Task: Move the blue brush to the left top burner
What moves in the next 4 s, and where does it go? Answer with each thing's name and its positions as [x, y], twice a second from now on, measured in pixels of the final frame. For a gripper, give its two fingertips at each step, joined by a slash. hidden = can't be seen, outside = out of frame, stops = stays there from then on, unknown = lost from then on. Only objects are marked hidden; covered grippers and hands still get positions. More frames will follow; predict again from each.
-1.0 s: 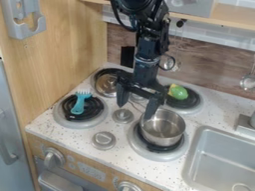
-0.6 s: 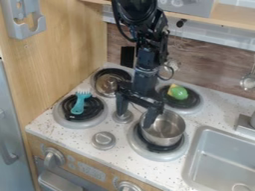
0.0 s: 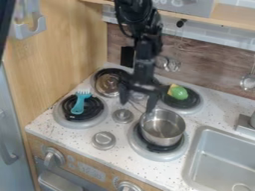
blue brush: [81, 102] [81, 102] [81, 102] [81, 102] [82, 101] [85, 98] [100, 86] [115, 91] [115, 101]
black robot gripper: [123, 104]/[148, 112] [89, 92]/[115, 97] [69, 87]/[94, 88] [71, 98]/[92, 99] [74, 101]/[93, 102] [77, 96]/[96, 97] [94, 84]/[112, 85] [109, 89]/[128, 91] [108, 96]/[129, 98]

